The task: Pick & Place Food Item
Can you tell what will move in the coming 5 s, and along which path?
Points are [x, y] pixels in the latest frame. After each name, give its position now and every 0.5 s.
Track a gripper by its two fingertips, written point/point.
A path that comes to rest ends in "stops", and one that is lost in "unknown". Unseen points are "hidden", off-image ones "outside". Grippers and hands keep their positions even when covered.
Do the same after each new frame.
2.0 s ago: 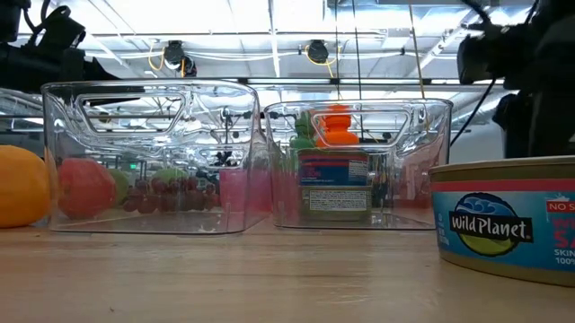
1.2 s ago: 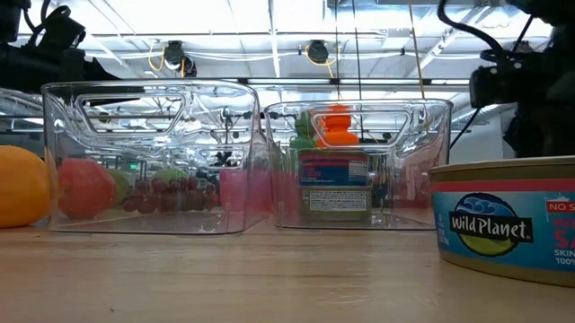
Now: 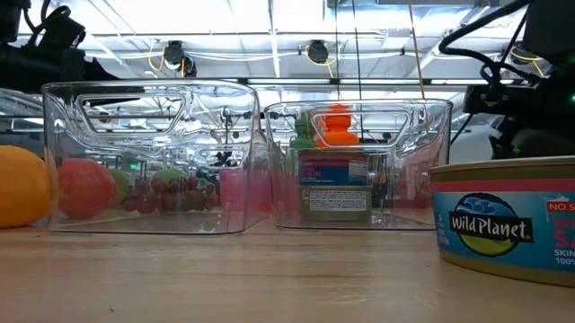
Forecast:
robot's right gripper: [525, 236]/[519, 224] [504, 227]/[504, 222] [472, 156]/[472, 156] [471, 143]/[471, 143] [512, 208]/[528, 206] [497, 176]/[510, 178] [472, 180]/[479, 186] [456, 201]/[473, 200] [479, 176]/[486, 200] [442, 80]/[443, 102] [453, 170]/[446, 170]

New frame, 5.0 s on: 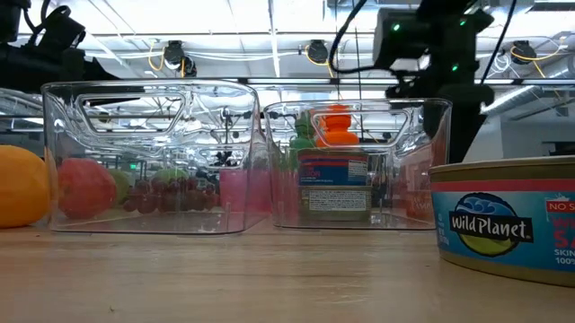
green-labelled silver can: hidden hidden hidden hidden hidden [473, 178] [482, 170] hidden hidden hidden hidden
robot's right gripper: [453, 170]/[446, 170] [433, 178]/[429, 178] [451, 190]/[446, 182] [484, 208]/[481, 197] [482, 211]/[483, 204] [481, 209]/[479, 214] [502, 221]/[498, 229] [501, 230]/[500, 235] [481, 227]/[486, 233] [454, 178]/[455, 190] [467, 183]/[462, 194]

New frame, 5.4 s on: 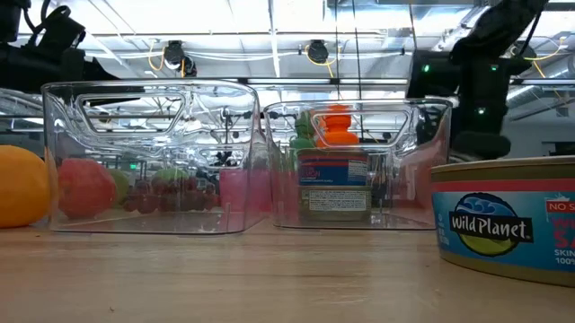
green-labelled silver can: [458, 179] [408, 186] [403, 187] [402, 186] [402, 184] [386, 166] [359, 137] [332, 108] [321, 102] [320, 109] [320, 117]
blue can with pink stripe: [333, 169] [332, 169] [331, 169] [330, 169] [329, 169] [326, 169] [321, 169] [316, 169] stops
olive can with white text panel: [335, 203] [333, 203] [333, 203] [333, 203] [331, 203] [328, 203] [322, 203] [317, 203] stops
clear plastic bin: [358, 164] [358, 164] [358, 164] [357, 164] [355, 164] [351, 164] [345, 164] [339, 164] stops
clear plastic bin: [155, 157] [153, 157] [153, 157] [151, 157] [149, 157] [145, 157] [140, 157] [134, 156] stops
robot's right gripper: [476, 212]/[472, 207] [475, 215]/[476, 207] [427, 173]/[435, 177] [404, 163]/[417, 167] [410, 177]/[419, 177] [427, 129]/[432, 133] [389, 33]/[388, 37] [332, 95]/[330, 84] [330, 101]/[324, 82] [329, 100]/[325, 85] [325, 98]/[323, 93]

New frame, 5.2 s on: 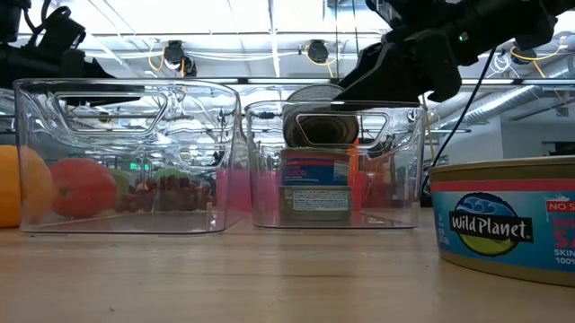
blue Wild Planet salmon can: [526, 221] [526, 221] [526, 221] [526, 221] [526, 221] [526, 221] [525, 221] [517, 221] [516, 210] [525, 183] [534, 172]
green-labelled silver can: [320, 120] [326, 129] [332, 137] [338, 145] [335, 181] [323, 181] stops
blue can with pink stripe: [315, 169] [308, 169] [302, 169] [295, 170] stops
olive can with white text panel: [315, 203] [309, 203] [303, 203] stops
robot's right gripper: [325, 97]/[323, 93] [327, 108]/[326, 109] [319, 116]/[326, 120] [308, 109]/[314, 117] [314, 107]/[317, 116] [432, 3]/[376, 48] outside/[567, 129] outside outside outside outside/[522, 5]

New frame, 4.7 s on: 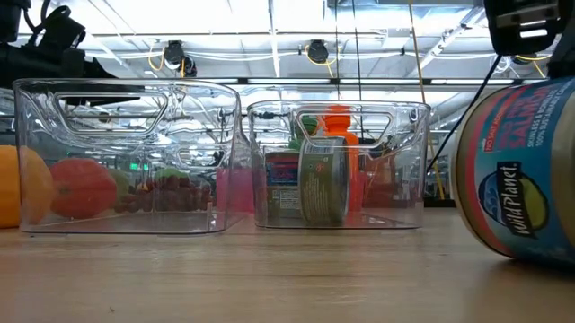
blue Wild Planet salmon can: [528, 172] [529, 173] [503, 173] [466, 173] [445, 172] [426, 172] [451, 173] [507, 134] [399, 67] [303, 102] [298, 126]
robot's right gripper: outside/[573, 42] outside outside/[522, 109] outside/[476, 134] outside/[449, 125] [525, 73]/[418, 123] [550, 38]/[424, 104] outside/[482, 95] outside [287, 107]/[285, 91] [288, 127]/[284, 99]

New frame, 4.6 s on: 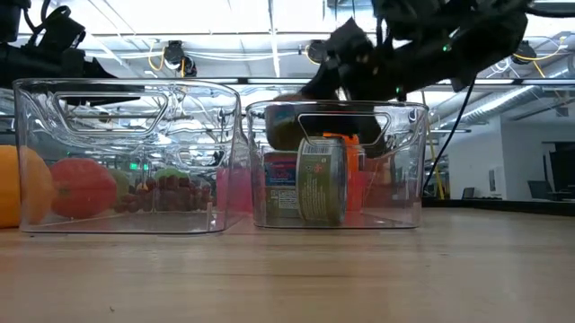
blue Wild Planet salmon can: [300, 123] [298, 127] [297, 135] stops
robot's left gripper: [143, 95]/[146, 93] [143, 95]/[146, 93] [143, 95]/[146, 93] [143, 95]/[146, 93] [143, 78]/[147, 73] [144, 74]/[147, 58] [143, 85]/[147, 70] [141, 107]/[147, 91] [132, 101]/[149, 88] [155, 149]/[175, 150] [176, 169]/[190, 172]
robot's right gripper: [287, 116]/[285, 99] [288, 130]/[284, 97] [289, 121]/[285, 88] [359, 22]/[355, 34] [435, 50]/[411, 76] [446, 82]/[423, 107] [446, 90]/[424, 115] [450, 70]/[432, 95] [450, 82]/[433, 105] stops

